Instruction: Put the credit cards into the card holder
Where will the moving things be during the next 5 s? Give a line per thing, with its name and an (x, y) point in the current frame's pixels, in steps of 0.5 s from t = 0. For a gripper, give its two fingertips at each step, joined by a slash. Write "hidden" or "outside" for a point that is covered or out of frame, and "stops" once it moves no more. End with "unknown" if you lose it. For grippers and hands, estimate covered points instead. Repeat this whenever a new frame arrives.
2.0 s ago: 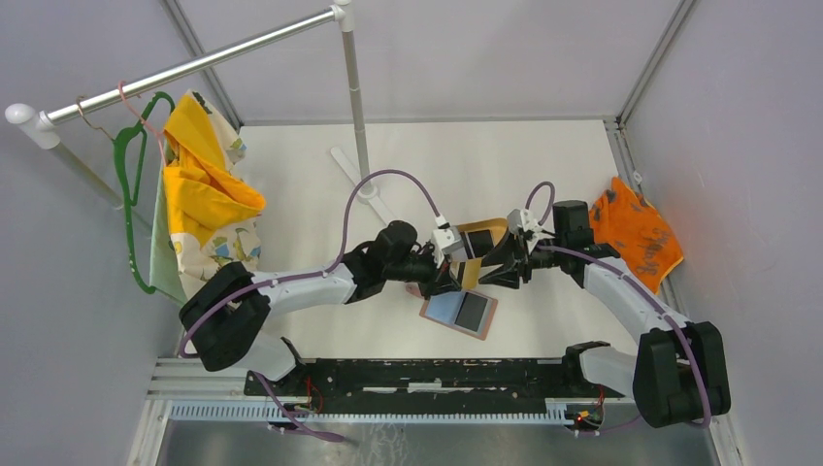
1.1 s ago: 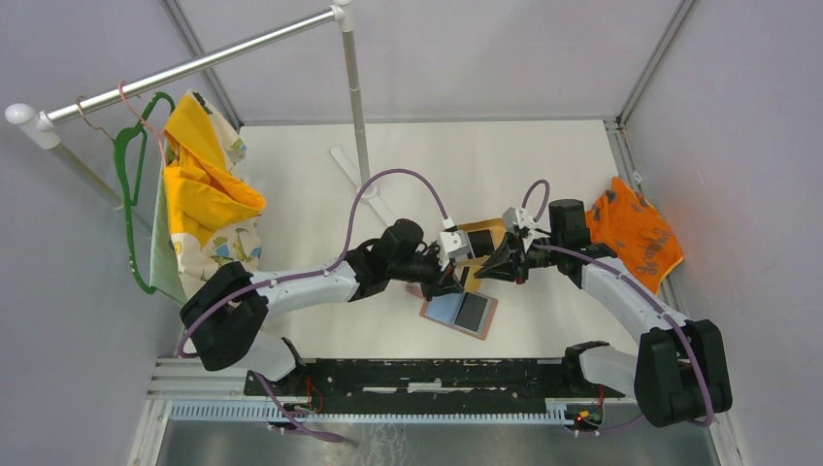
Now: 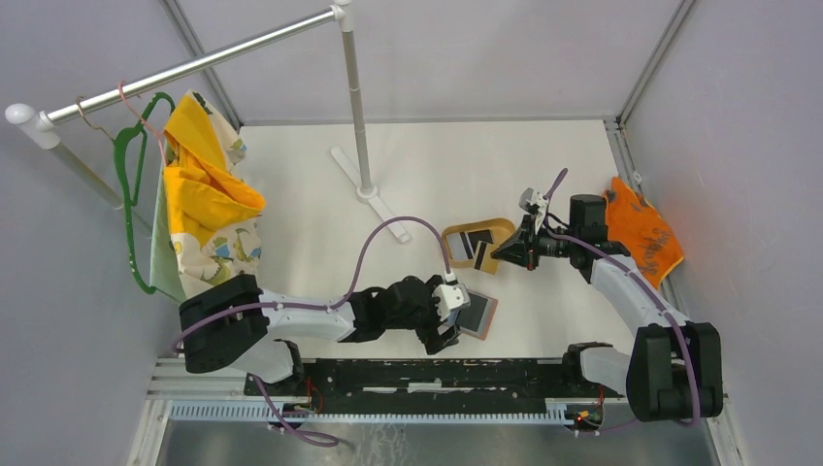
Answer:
gold credit card with black stripe: (487, 257) (489, 257) (492, 257) (486, 273) (475, 281) (476, 282) (473, 289) (472, 295) (471, 297) stops
oval tan card tray: (478, 243) (478, 243) (478, 243) (480, 242) (480, 242) (485, 238) (494, 230) stops
robot's left gripper: (447, 308)/(457, 340) (464, 335)/(465, 337) (482, 328)/(482, 329) (456, 287)/(473, 318) (430, 274)/(436, 276) (453, 257)/(454, 257) (445, 248)/(453, 249) (421, 285)/(431, 289) (421, 301)/(434, 306) (422, 300)/(433, 304) (426, 296)/(434, 299)
robot's right gripper: (492, 253)/(492, 253) (493, 253)/(493, 253) (495, 252)/(495, 252) (492, 269)/(492, 269) (480, 275)/(480, 275) (481, 276)/(481, 276) (480, 279)/(480, 279) (478, 288)/(478, 288) (475, 289)/(475, 289) (473, 293)/(473, 293) (472, 296)/(472, 296)

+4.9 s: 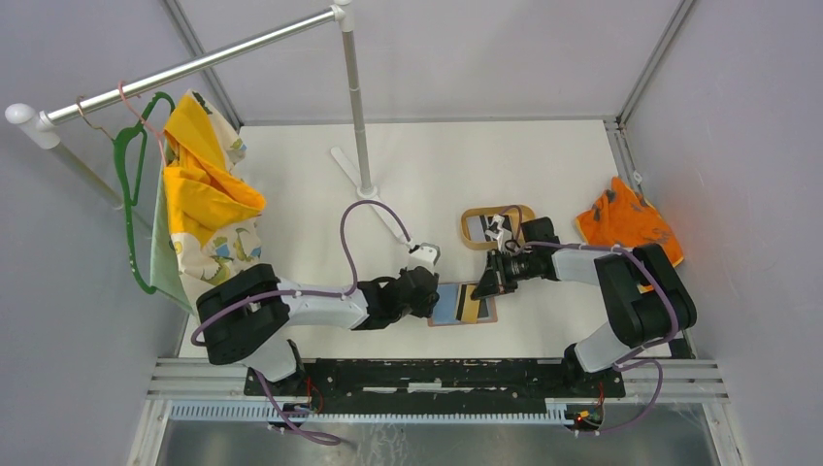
robot's left gripper: (426, 296)/(434, 299) (427, 296)/(435, 299) (426, 297)/(433, 299) (426, 297)/(433, 300) (427, 297)/(434, 300) (427, 298)/(437, 301) (467, 298)/(471, 300) (484, 306)/(485, 306) (477, 299)/(484, 302) (472, 298)/(479, 301) (458, 294)/(465, 297)

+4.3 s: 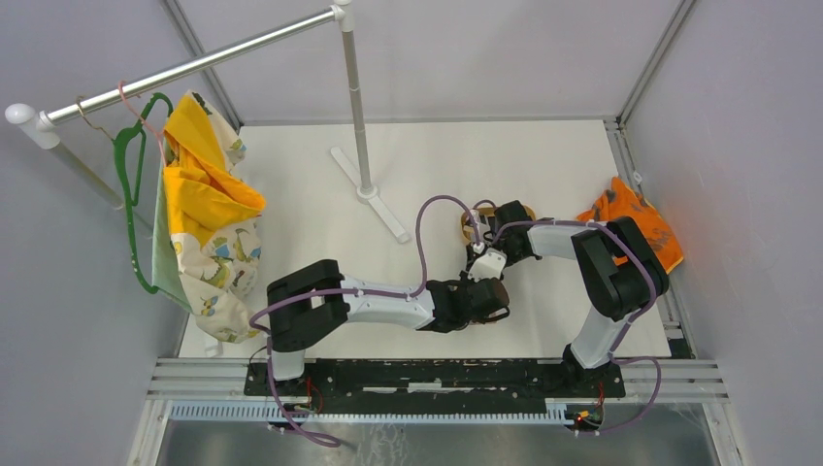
robot's left gripper: (474, 297)/(482, 300) (464, 296)/(470, 299) (452, 295)/(461, 298) (429, 294)/(436, 297) (424, 295)/(424, 295) (426, 304)/(426, 304) (430, 304)/(430, 304) stops
robot's right gripper: (461, 293)/(464, 293) (462, 288)/(466, 287) (470, 275)/(473, 272) (468, 287)/(467, 284) (464, 302)/(464, 302) stops

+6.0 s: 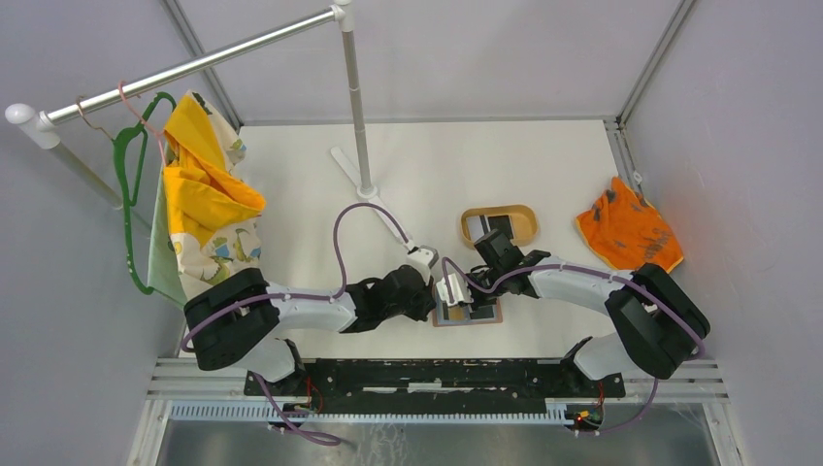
gold credit card with black stripe: (454, 303) (454, 303) (455, 303) hidden hidden (478, 303) stops
robot's left gripper: (434, 303)/(434, 303) (437, 304)/(437, 304) (441, 305)/(441, 305) (452, 300)/(452, 300) (471, 303)/(474, 305) (446, 262)/(465, 271) (449, 248)/(469, 252) (458, 240)/(475, 243) stops
robot's right gripper: (459, 303)/(459, 303) (459, 303)/(459, 303) (461, 303)/(460, 299) (477, 287)/(475, 279) (494, 254)/(499, 238) (481, 233)/(498, 212) (487, 216)/(514, 211) (489, 223)/(516, 223) (485, 219)/(506, 221) (489, 213)/(502, 216) (486, 211)/(494, 213)

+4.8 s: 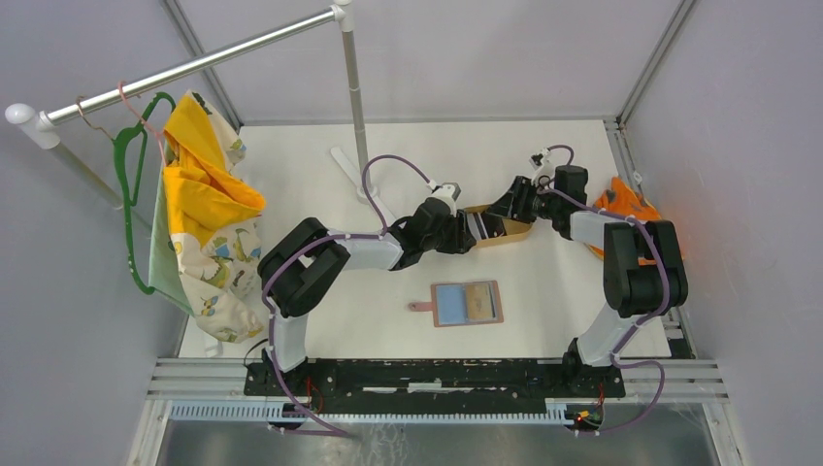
gold credit card with black stripe: hidden hidden hidden (510, 225) (516, 223) (520, 220) (520, 210) (491, 232) (473, 252) (462, 265) (460, 266)
robot's left gripper: (462, 240)/(474, 242) (463, 240)/(475, 242) (462, 240)/(476, 242) (460, 233)/(475, 235) (451, 234)/(466, 237) (442, 237)/(457, 240) (439, 252)/(452, 260) (435, 250)/(445, 271) (434, 258)/(444, 282) (445, 260)/(454, 279) (455, 265)/(455, 265)
robot's right gripper: (487, 210)/(496, 213) (484, 225)/(493, 228) (486, 228)/(495, 230) (495, 222)/(502, 225) (506, 222)/(511, 224) (518, 223)/(518, 223) (519, 213)/(519, 213) (489, 237)/(489, 237) (467, 259)/(467, 259) (461, 269)/(461, 269) (459, 275)/(459, 271)

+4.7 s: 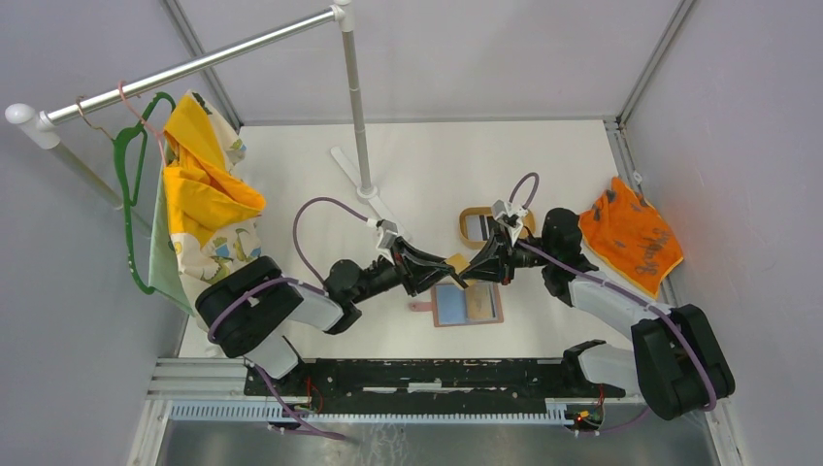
gold credit card with black stripe: (459, 269) (462, 264) (465, 263) (465, 260) (464, 256) (459, 269) (450, 297) stops
robot's left gripper: (452, 262)/(454, 266) (456, 263)/(456, 263) (459, 261)/(461, 265) (457, 260)/(458, 263) (458, 260)/(458, 260) (455, 262)/(455, 262) (443, 298)/(443, 298) stops
robot's right gripper: (459, 274)/(459, 274) (460, 274)/(459, 266) (461, 275)/(461, 275) (458, 269)/(458, 269) (458, 270)/(458, 270) (464, 271)/(463, 245) (494, 306)/(490, 286) (492, 314)/(488, 302) stops

